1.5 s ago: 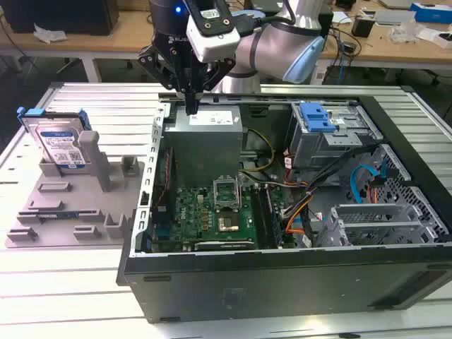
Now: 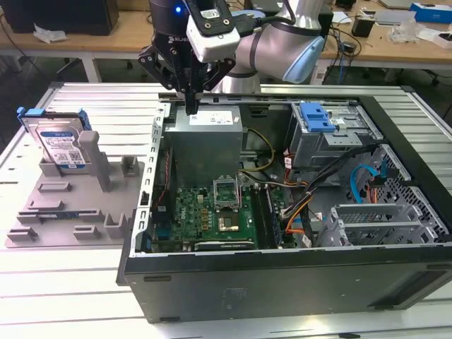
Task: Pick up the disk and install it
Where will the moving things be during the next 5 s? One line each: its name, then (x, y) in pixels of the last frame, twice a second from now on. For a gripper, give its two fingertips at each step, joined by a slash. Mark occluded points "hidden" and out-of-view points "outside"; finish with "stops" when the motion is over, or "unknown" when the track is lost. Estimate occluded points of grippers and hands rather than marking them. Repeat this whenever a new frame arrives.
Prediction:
gripper: (199, 110)/(199, 110) (183, 110)/(183, 110) (169, 109)/(169, 109) (156, 108)/(155, 108) (142, 107)/(142, 107) (129, 105)/(129, 105) (114, 104)/(114, 104) (102, 101)/(102, 101) (92, 98)/(91, 98) (81, 93)/(81, 93) (74, 91)/(74, 91)

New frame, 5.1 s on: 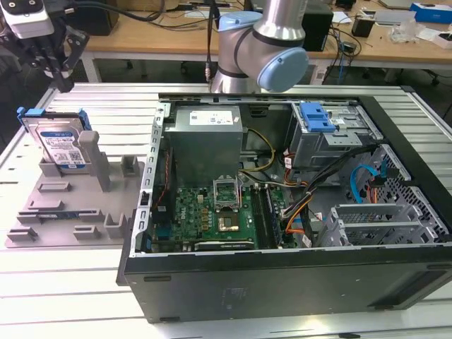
gripper: (73, 91)/(73, 91) (68, 91)/(68, 91) (67, 91)/(67, 91) (67, 91)/(66, 91) (67, 91)/(66, 91) (66, 91)/(66, 91) (65, 92)/(65, 92) (65, 92)/(64, 92) (65, 92)/(62, 92) (73, 90)/(51, 95) (73, 89)/(49, 96)

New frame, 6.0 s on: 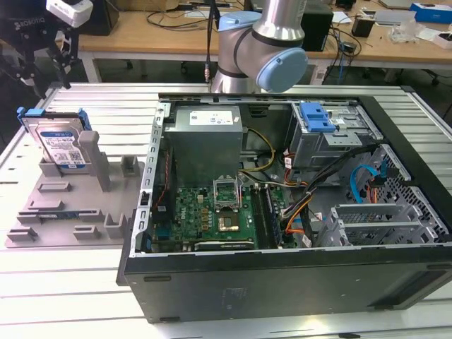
gripper: (71, 89)/(50, 97) (70, 89)/(50, 98) (68, 89)/(51, 99) (67, 89)/(52, 100) (65, 89)/(53, 101) (64, 89)/(55, 101) (63, 89)/(56, 102) (63, 90)/(56, 102) (64, 90)/(57, 102) (64, 91)/(57, 103) (56, 91)/(48, 103)

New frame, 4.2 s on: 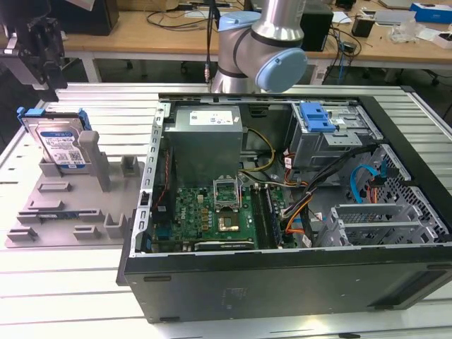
gripper: (66, 90)/(59, 102) (60, 91)/(52, 103) (53, 91)/(46, 103) (48, 91)/(40, 103) (46, 92)/(38, 105) (45, 95)/(37, 108) (45, 97)/(37, 110) (45, 99)/(38, 112) (46, 101)/(39, 114) (47, 104)/(40, 116) (48, 106)/(41, 119)

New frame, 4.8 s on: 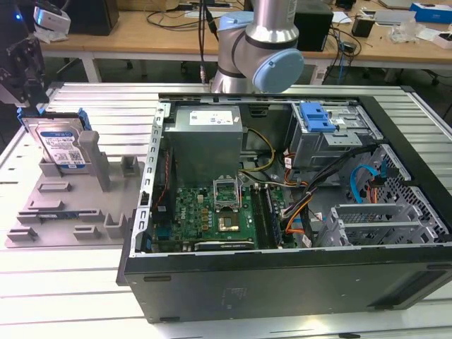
gripper: (48, 105)/(41, 118) (49, 107)/(41, 120) (49, 109)/(42, 122) (49, 110)/(42, 123) (50, 112)/(42, 125) (51, 114)/(44, 127) (52, 116)/(45, 129) (53, 119)/(46, 132) (54, 120)/(47, 133) stops

